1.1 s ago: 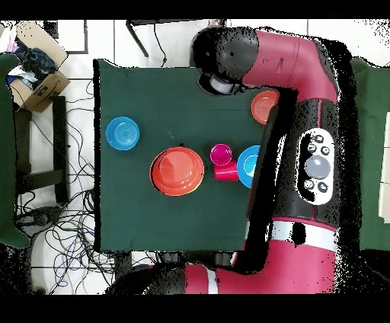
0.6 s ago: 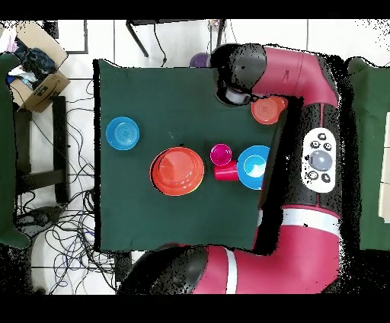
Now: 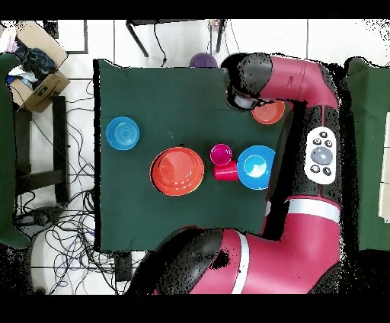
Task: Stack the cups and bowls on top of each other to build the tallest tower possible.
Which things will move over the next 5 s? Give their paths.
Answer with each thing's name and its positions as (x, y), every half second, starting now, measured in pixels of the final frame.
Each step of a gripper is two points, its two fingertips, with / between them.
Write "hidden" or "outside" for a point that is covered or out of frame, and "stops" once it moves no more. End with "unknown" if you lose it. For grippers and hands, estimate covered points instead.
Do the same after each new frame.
gripper: (244, 94)/(256, 99) (245, 97)/(257, 101) (245, 99)/(257, 104) (247, 103)/(260, 108) (246, 121)/(258, 125) (236, 137)/(248, 141) (232, 141)/(244, 145) (233, 137)/(245, 141) (238, 140)/(250, 144) (243, 147)/(255, 151) (241, 150)/(253, 154)

